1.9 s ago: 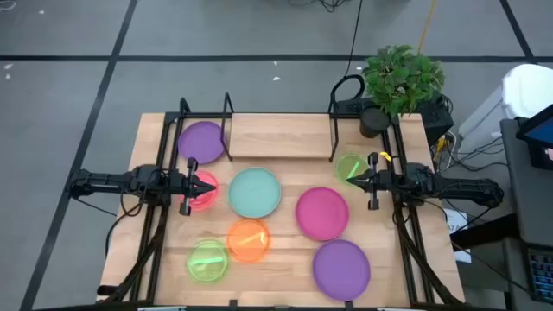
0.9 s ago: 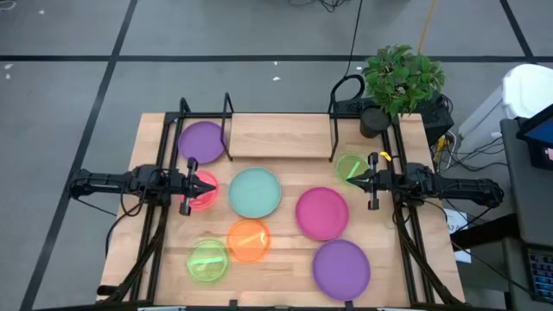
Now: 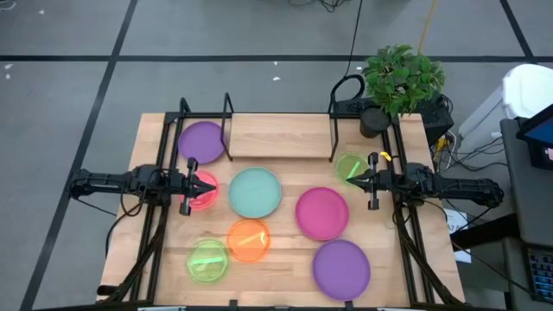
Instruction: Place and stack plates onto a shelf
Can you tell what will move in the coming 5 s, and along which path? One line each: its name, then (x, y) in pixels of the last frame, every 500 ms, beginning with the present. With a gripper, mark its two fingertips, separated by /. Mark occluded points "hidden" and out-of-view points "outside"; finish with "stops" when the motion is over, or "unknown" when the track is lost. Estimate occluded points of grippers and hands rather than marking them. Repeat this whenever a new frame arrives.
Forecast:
robot's left gripper: (216, 189)/(216, 189) (216, 189)/(216, 189) (216, 189)/(216, 189) (216, 188)/(216, 189) (216, 188)/(216, 188) (216, 188)/(216, 188) (216, 188)/(216, 189) (214, 186)/(214, 186) (217, 176)/(217, 177) (240, 190)/(240, 190) (252, 201)/(252, 201)
robot's right gripper: (345, 182)/(345, 182) (345, 182)/(345, 182) (345, 182)/(345, 182) (347, 181)/(347, 181) (351, 171)/(351, 171) (347, 155)/(347, 155) (345, 148)/(345, 148) (341, 157)/(341, 157) (335, 166)/(335, 166) (334, 179)/(334, 179) (341, 213)/(340, 207)

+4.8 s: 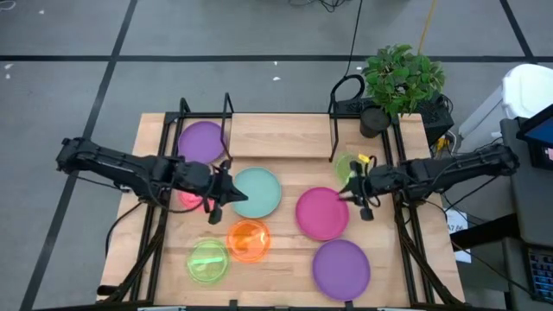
magenta plate: (321, 213) (321, 213) (322, 212) (324, 208) (327, 204) (310, 200) (298, 169) (295, 127) (295, 124) (296, 120) (298, 125)
robot's right gripper: (337, 200)/(336, 196) (344, 226)/(342, 220) (347, 229)/(344, 224) (347, 227)/(345, 224) (343, 224)/(343, 224) (329, 223)/(329, 223) (314, 195)/(314, 195) (306, 157)/(306, 157) (300, 146)/(300, 146) (301, 145)/(301, 145) (304, 149)/(304, 149)

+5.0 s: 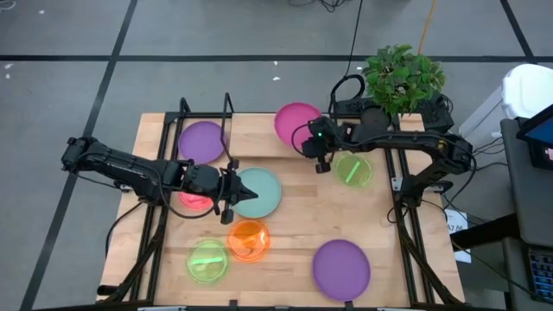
magenta plate: (298, 125) (303, 129) (305, 130) stops
robot's left gripper: (258, 196)/(258, 196) (258, 196)/(258, 196) (258, 196)/(258, 196) (258, 196)/(258, 196) (258, 196)/(258, 196) (258, 196)/(258, 196) (252, 207)/(252, 207) (248, 237)/(248, 237) (251, 259)/(251, 260) (252, 256)/(249, 266) (242, 257)/(239, 268)
robot's right gripper: (304, 149)/(304, 149) (308, 152)/(308, 152) (309, 153)/(309, 153) (310, 153)/(310, 153) (311, 152)/(311, 150) (311, 160)/(310, 156) (324, 185)/(323, 181) (334, 198)/(334, 194) stops

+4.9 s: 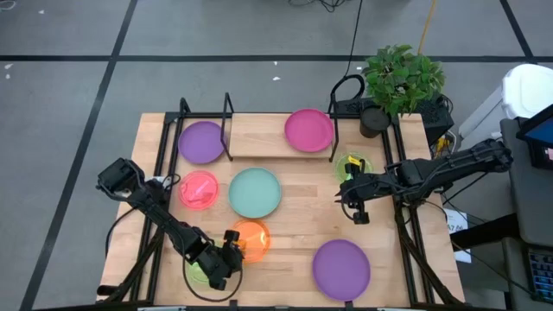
translucent orange plate: (248, 240) (248, 240) (248, 240) (248, 240) (248, 239) (253, 244) (262, 239) (269, 208) (266, 164) (263, 137) (258, 131)
robot's left gripper: (243, 259)/(240, 270) (240, 253)/(237, 263) (238, 255)/(237, 260) (239, 255)/(237, 260) (238, 257)/(238, 257) (241, 261)/(241, 261) (253, 261)/(253, 261) (262, 229)/(261, 229) (262, 183)/(262, 183) (263, 152)/(263, 153) (261, 147)/(261, 147)

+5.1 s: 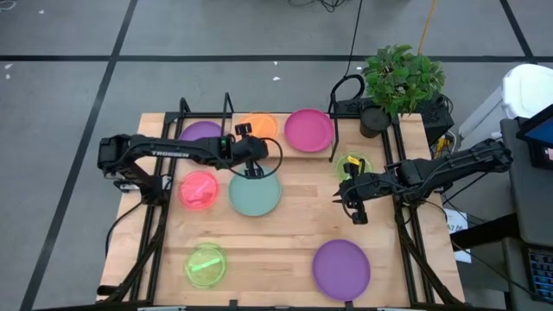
robot's left gripper: (260, 146)/(260, 146) (257, 143)/(257, 144) (258, 142)/(258, 142) (259, 142)/(259, 142) (258, 144)/(259, 146) (258, 143)/(259, 147) (263, 161)/(265, 166) (259, 184)/(260, 189) (257, 196)/(257, 201) stops
robot's right gripper: (333, 201)/(333, 197) (333, 201)/(332, 197) (333, 201)/(332, 197) (333, 201)/(332, 197) (333, 201)/(332, 197) (333, 201)/(332, 197) (333, 201)/(332, 197) (324, 202)/(324, 198) (310, 208)/(309, 204) (296, 210)/(295, 206) (293, 209)/(292, 205)

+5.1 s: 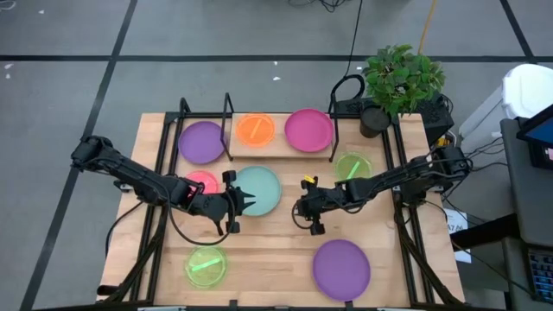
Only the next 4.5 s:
purple plate: (341, 270) (341, 270) (341, 268) (341, 262) (343, 253) (344, 256) (326, 240) (301, 210) (288, 138) (290, 118)
robot's left gripper: (255, 196)/(255, 202) (258, 196)/(258, 202) (259, 196)/(260, 202) (259, 196)/(260, 202) (259, 196)/(260, 202) (260, 196)/(260, 201) (261, 193)/(262, 198) (263, 192)/(263, 197) (265, 188)/(266, 194) (264, 187)/(265, 192)
robot's right gripper: (295, 214)/(294, 211) (310, 241)/(309, 237) (331, 247)/(329, 241) (336, 235)/(334, 224) (341, 235)/(339, 228) (338, 227)/(337, 227) (328, 213)/(328, 212) (310, 178)/(310, 178) (313, 120)/(313, 120) (311, 94)/(311, 94)

